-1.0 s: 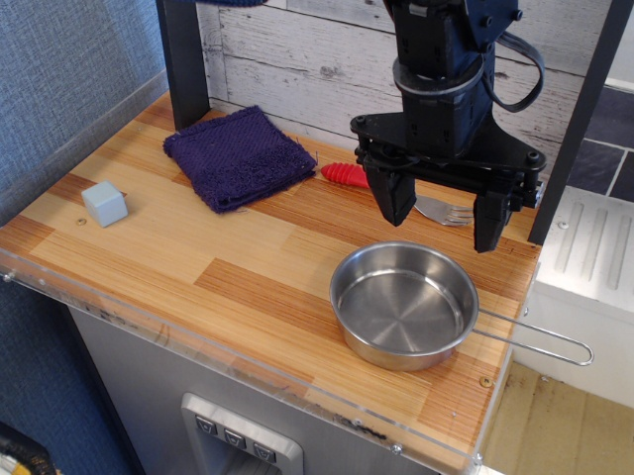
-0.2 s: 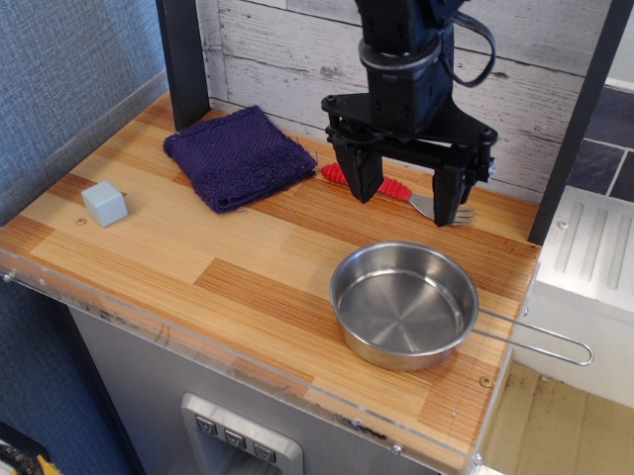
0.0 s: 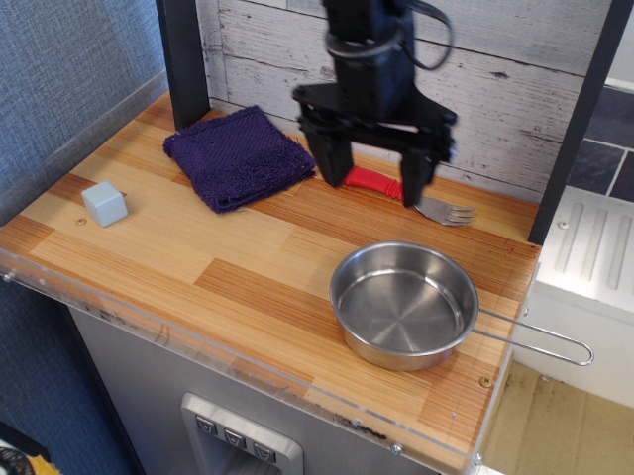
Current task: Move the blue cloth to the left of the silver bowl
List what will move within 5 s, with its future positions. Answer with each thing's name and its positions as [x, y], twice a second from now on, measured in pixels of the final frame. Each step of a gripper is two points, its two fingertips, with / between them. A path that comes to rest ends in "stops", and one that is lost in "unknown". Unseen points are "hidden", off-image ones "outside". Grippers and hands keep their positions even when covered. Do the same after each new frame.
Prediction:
dark blue cloth: [239, 158] [239, 158] [239, 158] [239, 158] [239, 158] [238, 164] [231, 196] [268, 240] [306, 275] stops
silver bowl with wire handle: [407, 306] [407, 306] [407, 306] [407, 306] [407, 306] [407, 306] [407, 306] [412, 310] [436, 332] stops
black robot gripper: [335, 187]/[410, 207] [282, 141]/[348, 161] [237, 126]/[296, 142] [210, 135]/[268, 150] [211, 153]/[266, 168] [209, 161]/[264, 174] [197, 192]/[259, 204] [235, 233]/[301, 249] [277, 269]/[349, 288] [276, 254]/[351, 273] [266, 208]/[345, 223]

